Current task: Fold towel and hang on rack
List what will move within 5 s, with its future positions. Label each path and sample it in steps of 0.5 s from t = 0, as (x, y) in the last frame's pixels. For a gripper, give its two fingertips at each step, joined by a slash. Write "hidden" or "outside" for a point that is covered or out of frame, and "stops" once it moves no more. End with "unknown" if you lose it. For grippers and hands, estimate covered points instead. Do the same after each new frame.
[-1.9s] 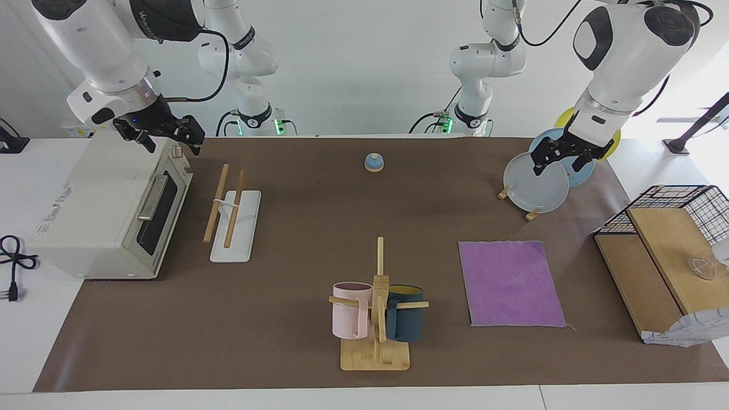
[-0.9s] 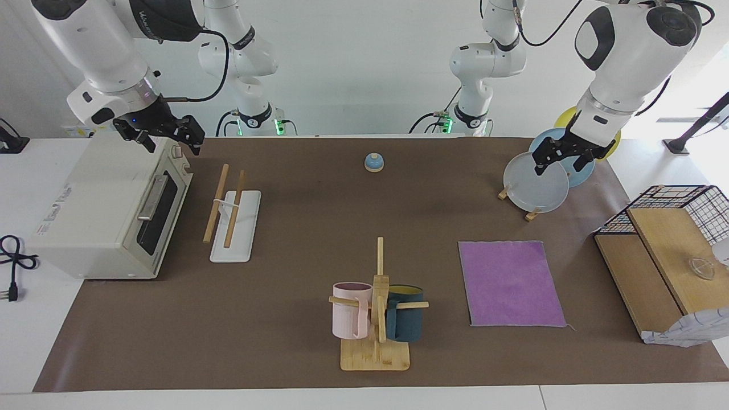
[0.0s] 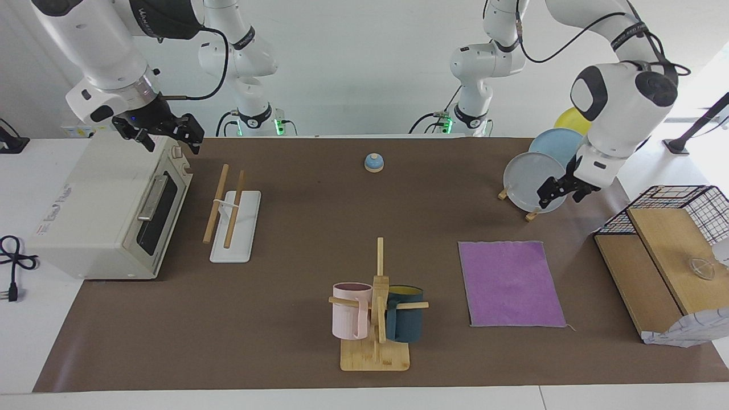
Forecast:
purple towel: (510, 282) (510, 282) (510, 282) (510, 282) (510, 282) (510, 282) (510, 282) (502, 281) (476, 276) stops
robot's left gripper: (545, 205)/(576, 198) (540, 245)/(566, 237) (536, 255)/(556, 246) (532, 257)/(550, 249) (535, 253)/(541, 251) (533, 252)/(533, 252) (543, 249)/(543, 249) (514, 243)/(515, 243) (455, 238)/(455, 238) (443, 236)/(466, 240) (457, 242)/(488, 245)

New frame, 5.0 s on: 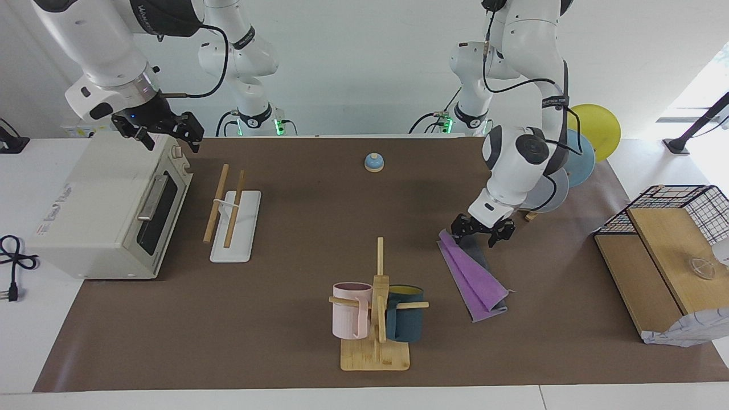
purple towel: (475, 276) (475, 276) (475, 276) (475, 276) (475, 276) (475, 275) (472, 268) (462, 239) (452, 211) (438, 193) (424, 190)
robot's left gripper: (458, 243)/(489, 246) (468, 250)/(493, 255) (468, 252)/(488, 255) (467, 250)/(486, 253) (467, 250)/(481, 253) (471, 252)/(475, 252) (471, 244)/(473, 245) (475, 225)/(477, 225) (458, 201)/(459, 200) (445, 180)/(444, 177) (436, 176)/(434, 174)
robot's right gripper: (153, 147)/(195, 149) (153, 147)/(195, 149) (153, 147)/(195, 149) (153, 147)/(195, 149) (153, 147)/(195, 149) (153, 147)/(195, 149) (153, 147)/(195, 149) (153, 147)/(195, 149) (153, 147)/(195, 149) (159, 138)/(200, 139) (245, 149)/(274, 151)

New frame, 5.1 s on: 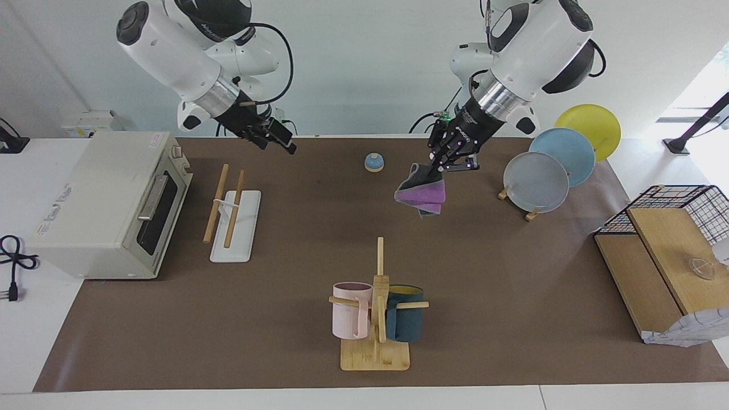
purple towel: (421, 190) (399, 187) (387, 184) (383, 185) (388, 190) (387, 193) (367, 198) (354, 197) (304, 194) (252, 193) (230, 194)
robot's left gripper: (431, 175)/(429, 173) (408, 172)/(406, 169) (397, 168)/(396, 166) (390, 166)/(389, 164) (392, 168)/(390, 166) (388, 167)/(384, 160) (394, 174)/(381, 154) (413, 183)/(400, 161) (477, 198)/(465, 175) (538, 202)/(532, 180) (548, 196)/(566, 181)
robot's right gripper: (269, 146)/(295, 150) (344, 134)/(351, 149) (376, 156)/(378, 175) (391, 164)/(393, 181) (398, 171)/(399, 176) (395, 178)/(396, 179) (384, 186)/(384, 186) (374, 184)/(374, 184) (297, 180)/(297, 180) (253, 181)/(253, 181) (228, 183)/(228, 183)

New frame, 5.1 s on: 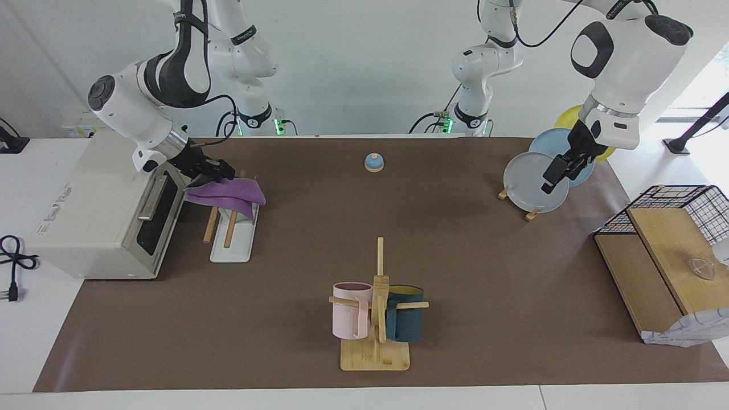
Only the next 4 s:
robot's left gripper: (548, 191)/(571, 178) (540, 166)/(576, 161) (534, 153)/(573, 149) (529, 167)/(567, 165) stops
robot's right gripper: (224, 183)/(224, 183) (214, 183)/(215, 183) (197, 182)/(220, 181) (177, 171)/(211, 168) (173, 161)/(211, 157) (174, 157)/(214, 154) (172, 157)/(212, 154) stops

